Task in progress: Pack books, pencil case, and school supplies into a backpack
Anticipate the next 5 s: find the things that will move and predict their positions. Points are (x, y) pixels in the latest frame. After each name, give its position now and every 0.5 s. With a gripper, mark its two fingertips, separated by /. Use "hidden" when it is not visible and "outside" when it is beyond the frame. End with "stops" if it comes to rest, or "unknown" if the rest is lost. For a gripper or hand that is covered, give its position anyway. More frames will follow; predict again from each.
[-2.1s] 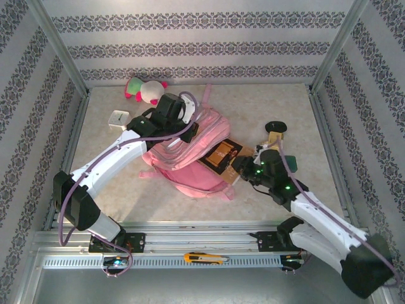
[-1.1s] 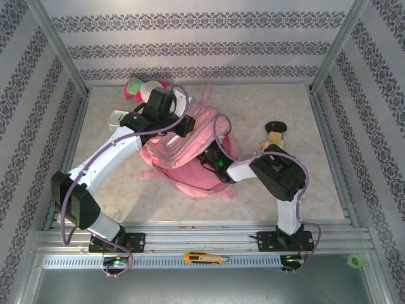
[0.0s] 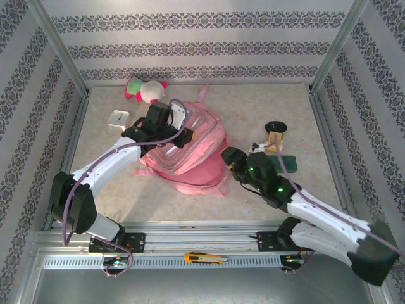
pink backpack: (187, 148) (183, 147) (179, 147) (181, 142) (185, 136) (189, 129) (190, 128) (190, 126) (188, 124) (190, 124) (197, 133)
robot's left gripper: (195, 135)/(195, 135) (194, 156)/(199, 159) (159, 123)/(172, 123) (143, 143)/(154, 138) (143, 147)/(155, 142) (147, 149)/(156, 147) (158, 153)/(165, 153) (166, 150)/(166, 150) (177, 155)/(177, 155) (200, 154)/(201, 160) (171, 139)/(179, 157)
robot's right gripper: (223, 151)/(228, 159) (230, 154)/(239, 159) (192, 162)/(200, 149) (181, 189)/(180, 174) (185, 175)/(185, 175) (202, 138)/(202, 137) (204, 135)/(204, 135) (204, 135)/(204, 134) (201, 131)/(201, 131) (198, 135)/(198, 135) (213, 149)/(213, 149)

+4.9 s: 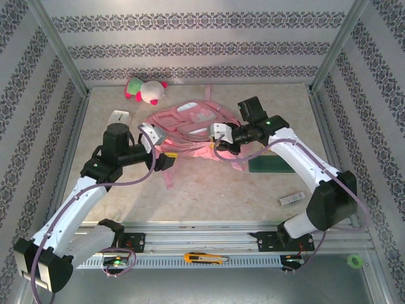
pink backpack: (196, 132) (201, 139) (202, 141) (202, 141) (202, 142) (202, 144) (200, 143) (202, 141) (200, 141) (190, 143) (185, 147)
robot's left gripper: (171, 140)/(179, 157) (179, 135)/(182, 156) (186, 140)/(185, 162) (184, 147)/(183, 169) (187, 152)/(186, 158) (185, 166)/(185, 166) (189, 164)/(189, 164) (191, 162)/(191, 162) (192, 160)/(192, 160) (188, 161)/(188, 161) (179, 163)/(182, 167)
robot's right gripper: (211, 145)/(211, 145) (215, 155)/(215, 155) (216, 157)/(216, 157) (215, 157)/(215, 157) (215, 157)/(215, 157) (220, 155)/(224, 142) (206, 168)/(216, 166) (198, 166)/(208, 168) (207, 157)/(208, 157) (223, 154)/(223, 154) (218, 166)/(218, 166)

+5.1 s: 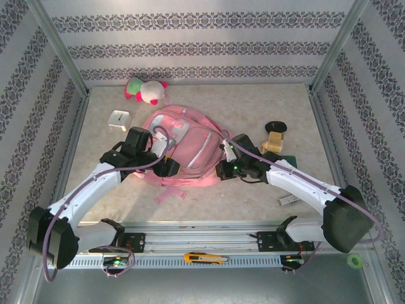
pink backpack: (184, 148) (182, 149) (194, 144) (193, 143) (192, 143) stops
robot's left gripper: (174, 161)/(182, 167) (150, 171)/(161, 166) (157, 149)/(171, 146) (175, 159)/(182, 175) (188, 170)/(189, 182) (193, 180)/(193, 180) (196, 179)/(196, 179) (193, 174)/(193, 174) (195, 167)/(200, 184) (203, 174)/(205, 181) (206, 181)/(206, 181)
robot's right gripper: (217, 170)/(217, 170) (210, 184)/(210, 184) (195, 189)/(195, 189) (195, 186)/(195, 186) (195, 186)/(195, 186) (200, 182)/(201, 182) (202, 180)/(202, 180) (218, 172)/(218, 172) (216, 180)/(216, 180) (215, 179)/(215, 179) (214, 177)/(217, 176)

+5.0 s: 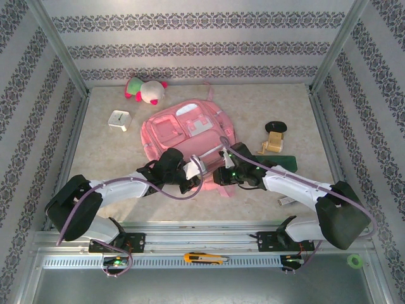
pink backpack: (189, 143) (190, 143) (186, 146) (185, 146) (183, 149) (180, 153) (181, 154) (181, 155) stops
robot's left gripper: (206, 181)/(206, 181) (205, 177)/(205, 177) (183, 170)/(185, 180) (206, 170)/(208, 185) (205, 175)/(205, 176) (186, 177)/(186, 188) (204, 171)/(208, 186) (198, 183)/(198, 183) (190, 173)/(192, 187) (174, 165)/(177, 185) (181, 168)/(180, 189)
robot's right gripper: (214, 177)/(217, 176) (218, 172)/(218, 172) (217, 178)/(217, 178) (213, 181)/(213, 181) (214, 176)/(214, 176) (215, 175)/(215, 175) (212, 177)/(212, 177) (222, 168)/(222, 168) (224, 153)/(231, 155) (215, 169)/(224, 168) (206, 176)/(214, 173)

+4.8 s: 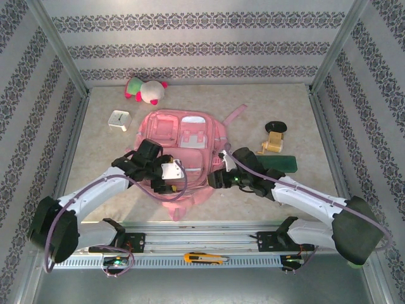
robot's left gripper: (177, 167)/(178, 187) (183, 172)/(183, 173) (176, 158)/(176, 159) (175, 156)/(175, 157) (175, 154)/(175, 154) (176, 153)/(176, 153) (172, 152)/(172, 152) (170, 151)/(171, 151) (169, 151)/(169, 151) (168, 152)/(168, 152) (173, 166)/(173, 166)
robot's right gripper: (208, 177)/(216, 174) (210, 173)/(218, 169) (230, 147)/(240, 140) (221, 146)/(225, 135) (214, 150)/(214, 141) (211, 149)/(211, 143) (214, 147)/(217, 142) (208, 146)/(208, 143) (210, 143)/(210, 143) (209, 144)/(209, 144) (206, 163)/(207, 163)

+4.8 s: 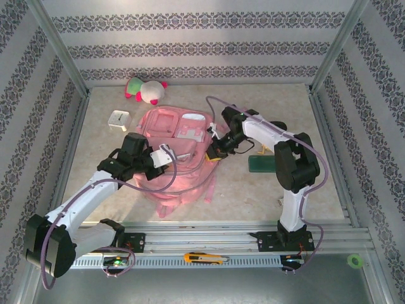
pink backpack: (177, 155) (177, 155) (177, 156) (173, 151) (175, 148) (175, 145) (172, 145) (172, 142) (177, 139) (182, 142) (184, 147)
robot's left gripper: (171, 162)/(171, 163) (173, 164)/(173, 165) (172, 161)/(172, 161) (173, 154)/(174, 154) (183, 152)/(183, 152) (188, 149)/(188, 149) (191, 146)/(191, 146) (198, 137)/(198, 137) (203, 128)/(204, 128) (197, 132)/(197, 132) (195, 142)/(195, 142)
robot's right gripper: (207, 160)/(207, 160) (205, 162)/(209, 161) (206, 160)/(206, 160) (199, 163)/(199, 163) (188, 167)/(188, 167) (187, 165)/(187, 165) (193, 160)/(193, 160) (194, 158)/(194, 158) (192, 165)/(198, 168) (214, 140)/(222, 146) (199, 130)/(207, 138)

